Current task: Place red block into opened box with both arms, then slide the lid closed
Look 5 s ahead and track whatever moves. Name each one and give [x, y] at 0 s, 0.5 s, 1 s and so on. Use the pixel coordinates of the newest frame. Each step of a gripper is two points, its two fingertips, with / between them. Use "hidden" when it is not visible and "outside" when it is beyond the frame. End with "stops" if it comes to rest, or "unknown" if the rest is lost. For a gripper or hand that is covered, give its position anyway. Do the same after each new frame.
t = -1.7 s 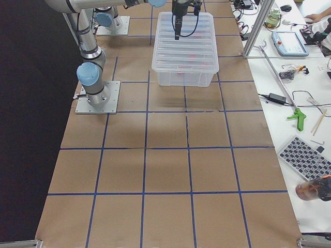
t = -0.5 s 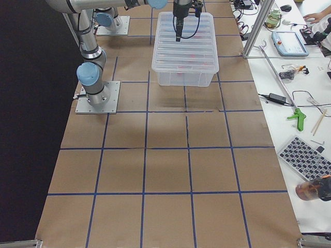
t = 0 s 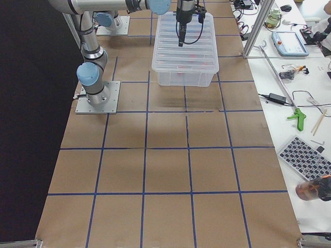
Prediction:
clear plastic lid: [185, 41] [185, 41] [185, 41] [185, 42] [185, 42] [185, 43] [185, 45] [185, 48] [185, 51] [186, 55] [186, 58]
robot's left gripper: outside outside outside outside outside outside outside outside outside/[179, 1] [190, 9]/[180, 11] [189, 16]/[179, 17]
robot's right gripper: [186, 44]/[186, 55] [189, 56]/[188, 67] [183, 65]/[182, 76] [181, 67]/[179, 78] [180, 69]/[179, 79] [179, 70]/[179, 81] [179, 73]/[179, 84] [179, 76]/[179, 87] [179, 80]/[179, 91] [178, 85]/[179, 96] [178, 89]/[179, 101]

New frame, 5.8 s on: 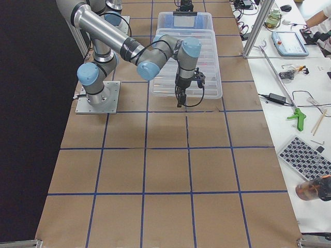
robot's left gripper: [187, 20]/[180, 21] [187, 18]/[183, 18] [186, 5]/[182, 6] [186, 0]/[181, 0] [186, 13]/[182, 13] [185, 25]/[180, 25] [186, 32]/[181, 32] [184, 37]/[180, 37] [185, 37]/[180, 37] [190, 28]/[179, 29] [189, 12]/[177, 14]
robot's right gripper: [178, 95]/[179, 107] [178, 95]/[178, 108] [183, 83]/[184, 95] [185, 59]/[185, 70] [184, 35]/[183, 46] [182, 26]/[181, 37] stops

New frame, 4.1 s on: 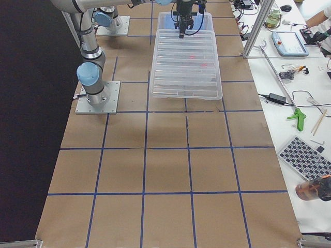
robot's left gripper: [185, 36]/[180, 37] [190, 27]/[179, 27] [188, 11]/[178, 12] outside/[176, 1] outside outside stops
robot's right gripper: [182, 28]/[181, 38] [182, 28]/[181, 38] [182, 28]/[181, 38] [184, 29]/[183, 40] [188, 46]/[187, 58] [188, 73]/[188, 87] [185, 97]/[185, 111] [178, 106]/[177, 119] [177, 102]/[176, 116] [177, 99]/[175, 112] [176, 94]/[175, 108]

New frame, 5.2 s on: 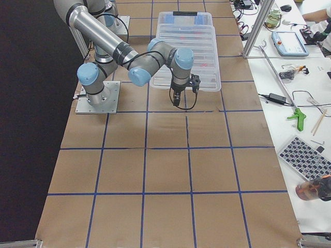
clear plastic lid: [186, 57] [186, 54] [186, 52] [186, 51] [186, 50] [186, 49] [186, 48] [186, 48] [185, 46] [185, 44] [185, 42]
robot's right gripper: [176, 91]/[175, 105] [176, 87]/[176, 100] [176, 84]/[176, 97] [177, 78]/[177, 91] [175, 76]/[175, 89] [176, 70]/[176, 84] [175, 67]/[175, 81] [175, 64]/[174, 77] [174, 60]/[174, 73] [174, 58]/[174, 72] [177, 60]/[178, 73]

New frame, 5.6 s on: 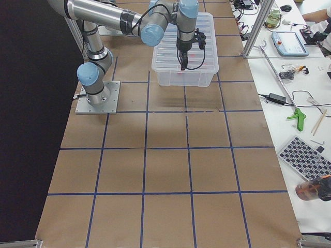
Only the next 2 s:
robot's right gripper: [181, 57]/[183, 69] [179, 44]/[180, 55] [177, 34]/[177, 44] [176, 31]/[176, 42] [176, 31]/[176, 41]

